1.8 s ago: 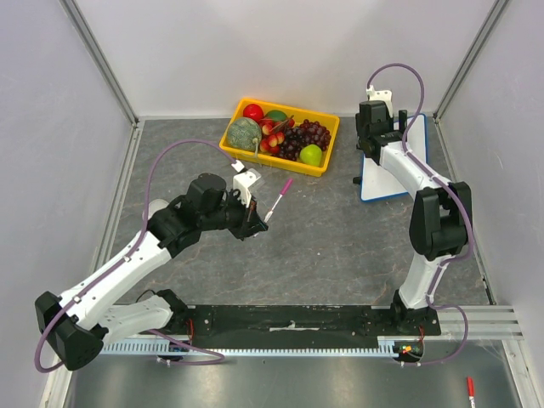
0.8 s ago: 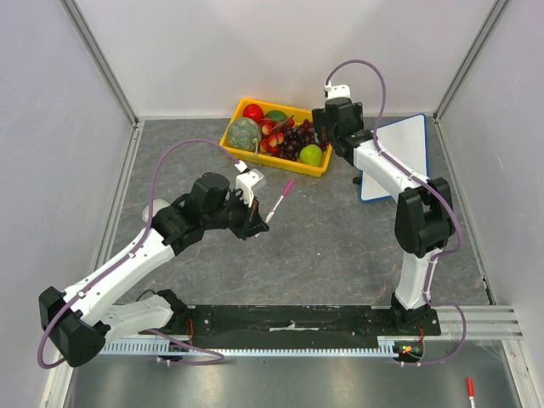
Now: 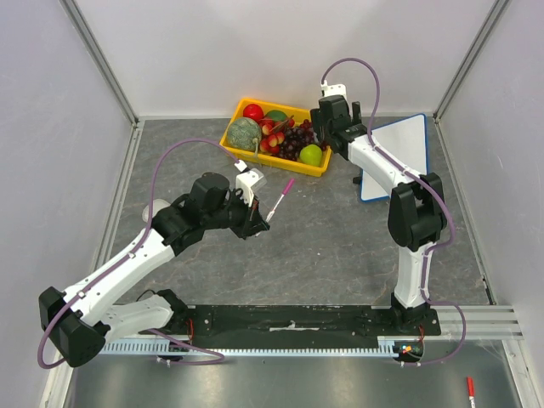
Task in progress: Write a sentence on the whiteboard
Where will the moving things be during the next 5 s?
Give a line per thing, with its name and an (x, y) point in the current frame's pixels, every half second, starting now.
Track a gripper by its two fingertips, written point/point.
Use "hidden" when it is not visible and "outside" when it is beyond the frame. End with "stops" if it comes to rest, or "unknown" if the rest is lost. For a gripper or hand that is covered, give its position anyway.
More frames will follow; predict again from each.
robot's right gripper: (327, 132)/(354, 128) (364, 131)/(392, 131) (356, 148)/(357, 148) (358, 172)/(358, 172) (360, 180)/(360, 180) (362, 204)/(362, 204) (360, 216)/(375, 216) (351, 207)/(373, 210) (364, 204)/(383, 210) (384, 202)/(388, 203) (391, 205)/(393, 206)

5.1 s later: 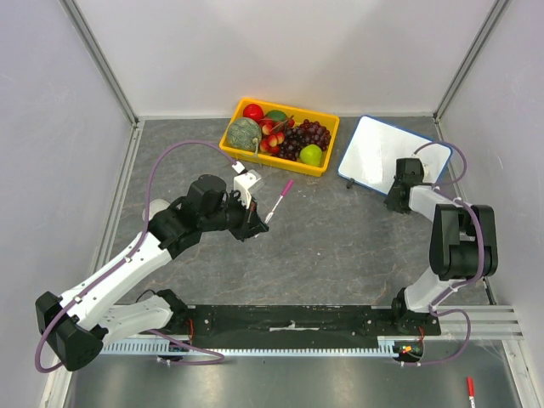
blue-framed whiteboard: (394, 159) (396, 175) (364, 186) (324, 200) (288, 215) (271, 224) stops
white marker with pink cap: (277, 202) (277, 202) (278, 203) (279, 202) (279, 201) (278, 201) (275, 199) (277, 204) (281, 219) stops
robot's left gripper: (267, 226)/(267, 226) (267, 227)/(267, 227) (267, 227)/(267, 227) (269, 225)/(269, 225) (269, 225)/(269, 225) (268, 225)/(268, 225) (266, 223)/(266, 223) (267, 231)/(267, 231) (270, 248)/(270, 248) stops
robot's right gripper: (392, 207)/(394, 208) (392, 224)/(394, 225) (369, 234)/(371, 235) (339, 247)/(341, 247) (307, 259)/(309, 259) (291, 270)/(297, 269) (280, 264)/(307, 259) (275, 233)/(297, 223) (267, 236)/(281, 221) (270, 246)/(279, 227) (266, 241)/(269, 225)

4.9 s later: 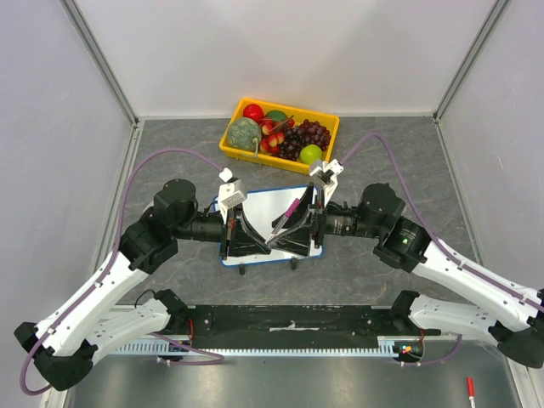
blue-framed whiteboard: (269, 225) (269, 225) (269, 225) (269, 225) (269, 225) (269, 225) (269, 225) (269, 225) (269, 225) (274, 229) (282, 229)
white marker with pink cap: (283, 221) (284, 223) (285, 224) (285, 225) (284, 224) (295, 224) (310, 218) (313, 205) (310, 201) stops
robot's left gripper: (270, 248)/(270, 248) (270, 249)/(270, 249) (270, 251)/(270, 251) (271, 252)/(271, 252) (272, 254)/(272, 254) (263, 231)/(274, 251) (219, 209)/(239, 208) (199, 218)/(214, 208) (225, 219)/(234, 216) (239, 230)/(239, 230) (247, 234)/(247, 234)
robot's right gripper: (269, 242)/(272, 224) (269, 238)/(270, 229) (272, 242)/(273, 233) (271, 243)/(271, 239) (272, 240)/(272, 240) (285, 232)/(285, 232) (303, 223)/(303, 223) (306, 208)/(306, 208) (300, 206)/(300, 206) stops

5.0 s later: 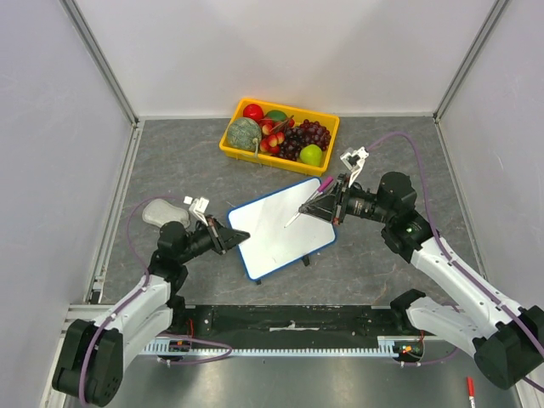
blue-framed whiteboard: (282, 229) (283, 234) (288, 237) (288, 239) (277, 232) (268, 228) (265, 231) stops
white marker with pink cap: (309, 202) (309, 202) (309, 201) (309, 201) (309, 202) (309, 202) (309, 202) (309, 202) (311, 202) (318, 208) (324, 219)
robot's left gripper: (248, 235)/(248, 235) (252, 256)/(252, 256) (258, 266)/(258, 266) (259, 260)/(259, 260) (244, 253)/(244, 253) (241, 251)/(241, 251) (229, 260)/(235, 258) (216, 261)/(230, 255) (212, 219)/(237, 217) (225, 197)/(246, 197) (236, 189)/(253, 191)
robot's right gripper: (301, 207)/(301, 207) (302, 207)/(302, 207) (302, 206)/(302, 206) (303, 206)/(303, 206) (302, 207)/(302, 207) (302, 207)/(302, 207) (302, 208)/(302, 208) (302, 208)/(302, 208) (304, 207)/(304, 207) (311, 213)/(311, 213) (318, 228)/(318, 228)

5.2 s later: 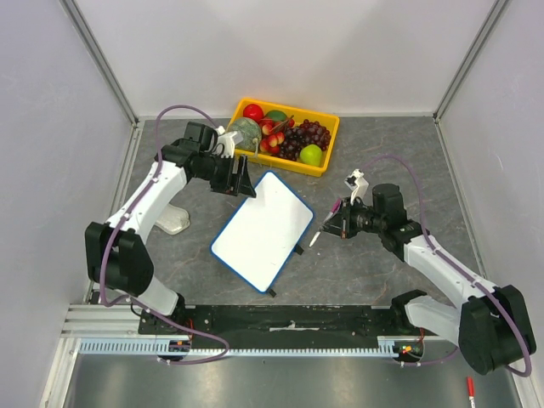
blue-framed whiteboard: (263, 231) (263, 231) (263, 231) (267, 236) (285, 240) (303, 235) (305, 228) (293, 212) (277, 217) (274, 233) (285, 234)
white marker with pink cap: (326, 223) (327, 221) (331, 218) (336, 209) (343, 196) (348, 192) (349, 192) stops
robot's left gripper: (239, 194)/(255, 195) (249, 206)/(260, 207) (248, 229)/(255, 230) (257, 235)/(257, 235) (274, 239)/(274, 239) (298, 236)/(298, 236) (296, 227)/(296, 227) (282, 208)/(282, 208) (265, 223)/(265, 223) (264, 235)/(264, 235) (275, 234)/(275, 234)
robot's right gripper: (320, 228)/(320, 228) (322, 226)/(322, 226) (326, 222)/(326, 222) (330, 216)/(330, 216) (337, 199)/(337, 199) (342, 196)/(342, 196) (342, 196)/(342, 196) (342, 196)/(342, 196) stops

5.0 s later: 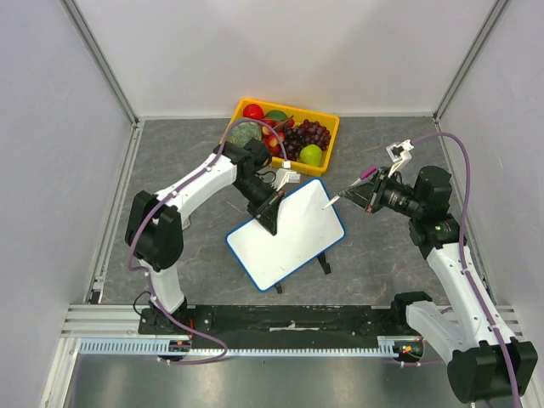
white marker with pink cap: (350, 188) (350, 188) (350, 188) (349, 189) (340, 191) (331, 194) (315, 196) stops
robot's left gripper: (275, 234)/(275, 234) (271, 241)/(271, 241) (276, 240)/(276, 240) (274, 230)/(280, 238) (251, 186)/(268, 201) (214, 211)/(237, 214) (223, 235)/(241, 234) (233, 243)/(246, 240) (239, 237)/(246, 236) (251, 233)/(251, 233) (248, 233)/(250, 233)
robot's right gripper: (342, 192)/(342, 192) (341, 192)/(341, 192) (341, 191)/(341, 191) (341, 192)/(341, 192) (341, 193)/(341, 193) (329, 197)/(329, 197) (305, 201)/(305, 201) stops

